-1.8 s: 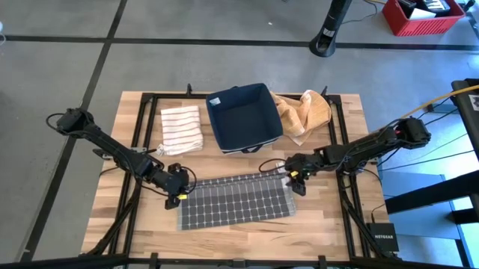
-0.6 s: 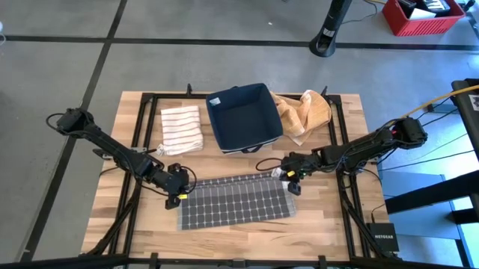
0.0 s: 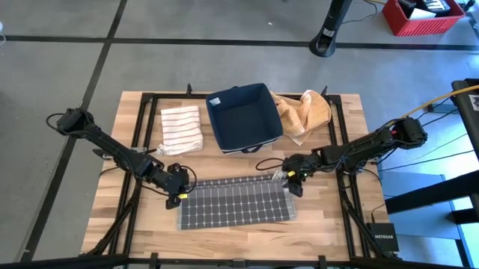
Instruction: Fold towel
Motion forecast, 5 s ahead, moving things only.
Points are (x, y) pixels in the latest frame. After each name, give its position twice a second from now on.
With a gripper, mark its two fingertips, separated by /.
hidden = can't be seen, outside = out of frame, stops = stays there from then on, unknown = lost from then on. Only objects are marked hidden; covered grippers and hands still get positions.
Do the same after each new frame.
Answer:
gray checked towel: (236, 202) (236, 202) (235, 195) (234, 189) (233, 186) (231, 185) (229, 186) (225, 188) (222, 191) stops
robot's left gripper: (187, 193)/(187, 193) (187, 193)/(187, 193) (186, 192)/(186, 192) (183, 182)/(183, 182) (182, 173)/(182, 173) (185, 175)/(187, 180) (183, 190)/(184, 194) (178, 192)/(179, 196) (220, 180)/(220, 186) (227, 187)/(226, 192) (237, 188)/(237, 194)
robot's right gripper: (283, 187)/(283, 183) (283, 185)/(283, 184) (282, 181)/(282, 180) (281, 171)/(281, 171) (281, 163)/(282, 162) (276, 174)/(278, 165) (272, 185)/(273, 177) (269, 202)/(269, 194) (275, 192)/(278, 185) (277, 192)/(282, 189) (273, 195)/(277, 192)

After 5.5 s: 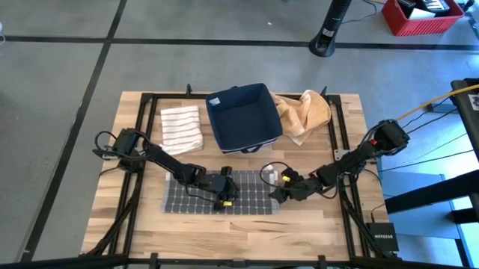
robot's left gripper: (239, 191)/(238, 196) (239, 190)/(238, 195) (239, 191)/(238, 196) (238, 194)/(237, 199) (218, 191)/(217, 196) (231, 193)/(231, 199) (202, 193)/(202, 198) (213, 196)/(213, 201) (215, 195)/(215, 200) (198, 196)/(198, 201) (198, 193)/(198, 198)
robot's right gripper: (270, 195)/(276, 192) (268, 188)/(271, 186) (263, 187)/(263, 187) (250, 182)/(250, 181) (250, 181)/(250, 181) (231, 185)/(232, 184) (230, 186)/(230, 185) (228, 186)/(228, 185) (217, 188)/(217, 188) (214, 188)/(215, 188) (212, 188)/(215, 187)

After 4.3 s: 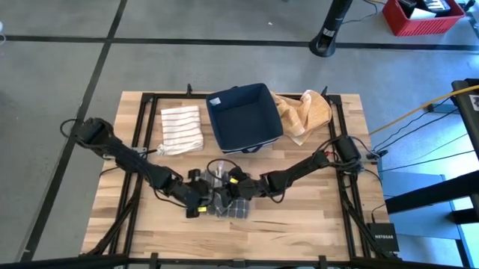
gray checked towel: (223, 194) (223, 194) (223, 194) (223, 194) (224, 194) (224, 194) (223, 194) (223, 194) (218, 191) (209, 188) (198, 185)
robot's left gripper: (208, 195)/(208, 200) (198, 193)/(198, 198) (193, 199)/(193, 205) (207, 202)/(206, 207) (205, 205)/(204, 211) (207, 207)/(205, 218) (207, 208)/(204, 218) (205, 206)/(204, 211) (199, 201)/(199, 201) (180, 187)/(180, 188) (168, 171)/(168, 171)
robot's right gripper: (214, 189)/(214, 188) (214, 190)/(215, 189) (211, 195)/(214, 192) (220, 203)/(222, 195) (229, 211)/(229, 202) (229, 209)/(230, 200) stops

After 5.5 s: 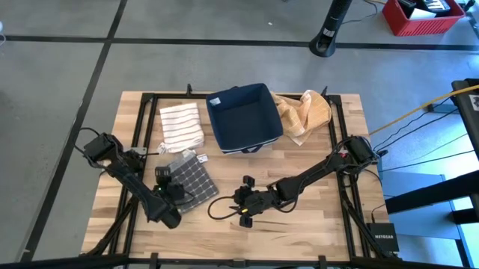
gray checked towel: (188, 182) (192, 185) (201, 191) (208, 192) (209, 192) (188, 187) (173, 183) (169, 181) (166, 181) (166, 174) (166, 172)
robot's left gripper: (168, 177)/(168, 184) (165, 177)/(166, 184) (190, 200)/(190, 206) (205, 202)/(204, 206) (213, 202)/(214, 206) (174, 190)/(173, 194) (191, 186)/(193, 189) (171, 207)/(172, 211) (180, 194)/(181, 198) (173, 178)/(175, 181) (183, 183)/(184, 187)
robot's right gripper: (229, 206)/(231, 197) (229, 206)/(231, 197) (230, 206)/(231, 197) (222, 194)/(224, 185) (235, 192)/(236, 183) (246, 193)/(247, 185) (242, 194)/(243, 185) (242, 194)/(243, 185) (241, 194)/(242, 185) (241, 194)/(242, 185) (251, 189)/(252, 180)

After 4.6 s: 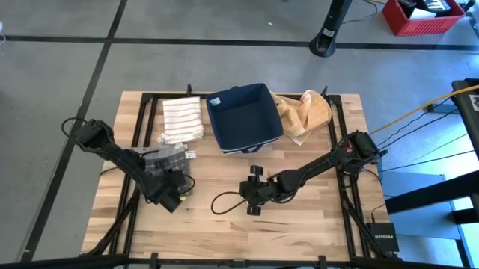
robot's left gripper: (175, 175)/(176, 178) (191, 185)/(192, 189) (211, 173)/(212, 178) stops
robot's right gripper: (241, 194)/(242, 185) (259, 183)/(261, 174) (289, 148)/(295, 144) (294, 139)/(300, 138) (292, 133)/(298, 130) (292, 133)/(293, 133) (285, 153)/(285, 153) (296, 154)/(298, 151) (296, 145)/(303, 141) (299, 145)/(303, 143) (296, 138)/(297, 137)

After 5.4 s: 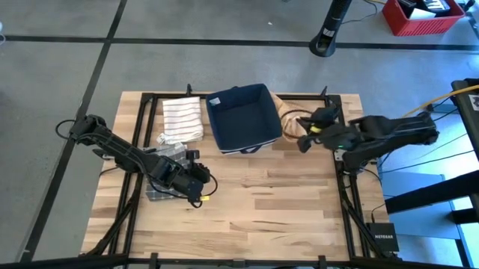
navy fabric bin: (244, 119) (241, 121) (238, 123) (238, 123) (238, 123) (236, 125) (234, 128) stops
orange towel: (296, 122) (291, 145) (285, 163) (280, 165) (275, 166) (269, 170) (262, 180) (258, 192) stops
robot's left gripper: (209, 172)/(209, 176) (219, 177)/(219, 182) (221, 177)/(221, 186) (221, 181)/(221, 189) (223, 185)/(223, 194) (225, 194)/(225, 202) (224, 195)/(223, 203) (228, 198)/(228, 206) (228, 198)/(228, 206) (227, 198)/(227, 206) (232, 197)/(231, 206)
robot's right gripper: (297, 119)/(297, 119) (285, 143)/(285, 142) (265, 215)/(265, 214) (233, 214)/(234, 213) (254, 216)/(254, 203) (270, 194)/(274, 185) (254, 229)/(254, 221) (275, 208)/(276, 199) (288, 204)/(291, 196) (289, 196)/(292, 189) (272, 193)/(272, 193)

